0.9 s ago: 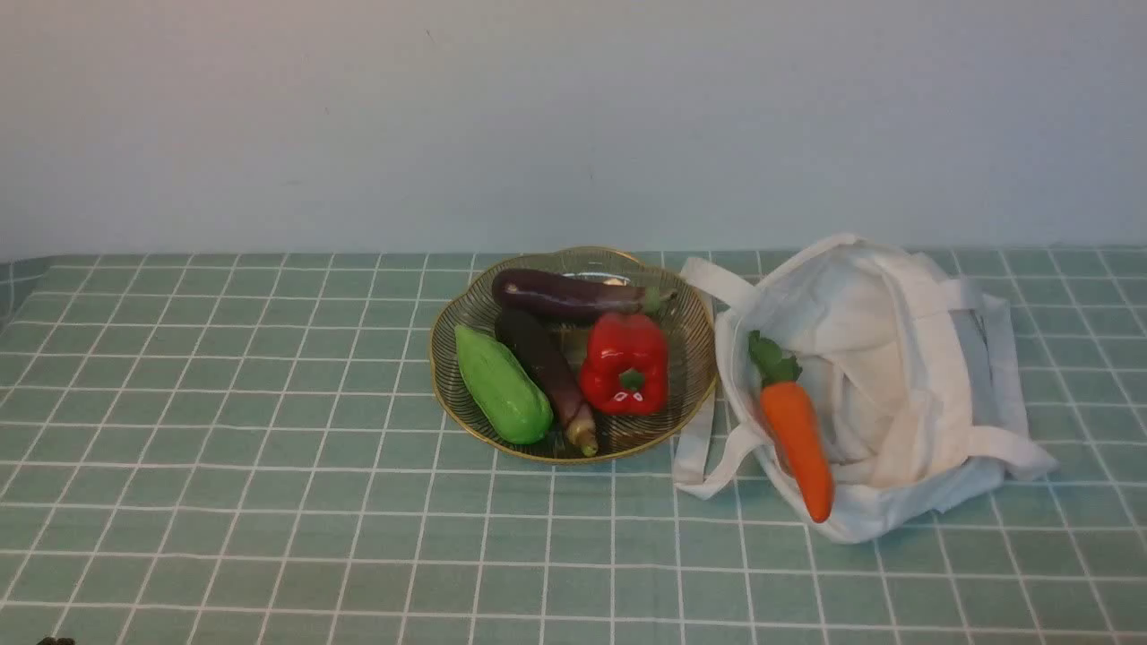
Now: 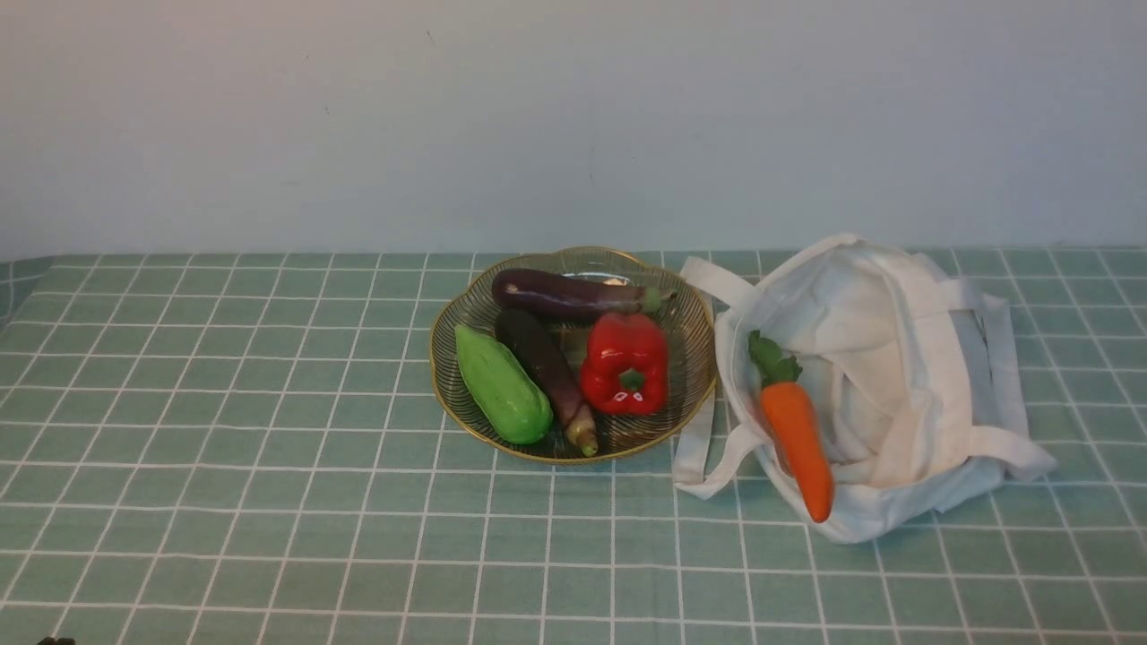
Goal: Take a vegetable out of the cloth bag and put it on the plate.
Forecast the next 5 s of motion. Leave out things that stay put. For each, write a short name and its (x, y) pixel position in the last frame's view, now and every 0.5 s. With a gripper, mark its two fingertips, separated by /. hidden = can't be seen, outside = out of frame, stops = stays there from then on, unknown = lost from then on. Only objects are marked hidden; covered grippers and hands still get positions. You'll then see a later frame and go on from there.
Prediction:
orange carrot with green leaves: (792, 426) (792, 426) (792, 426) (792, 426) (792, 426) (792, 426) (792, 426) (793, 431) (806, 436) (806, 383) (642, 354)
robot's right gripper: outside outside outside outside outside (1058, 496)/(1062, 498) (851, 412)/(897, 424) (780, 403)/(831, 414) (784, 414)/(823, 420) (779, 320)/(818, 326) (541, 245)/(575, 235)

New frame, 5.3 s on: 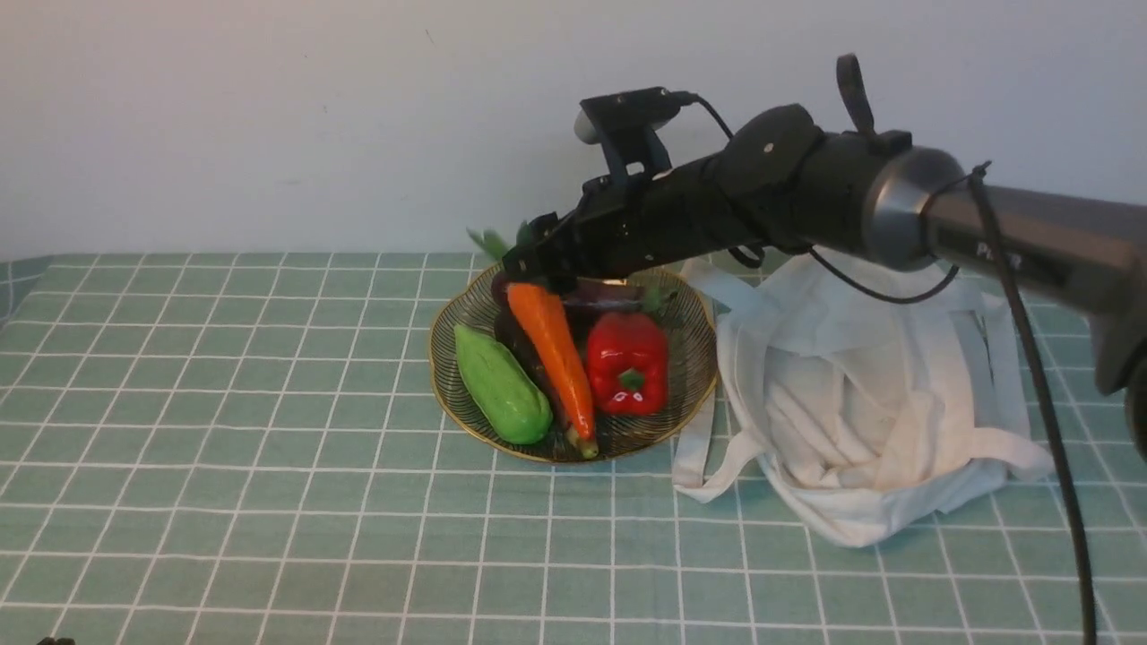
orange carrot with green leaves: (543, 337) (570, 342) stops
robot's right gripper: (511, 266)/(552, 252) (523, 232)/(570, 210) (924, 50)/(925, 49) outside outside outside outside outside outside stops

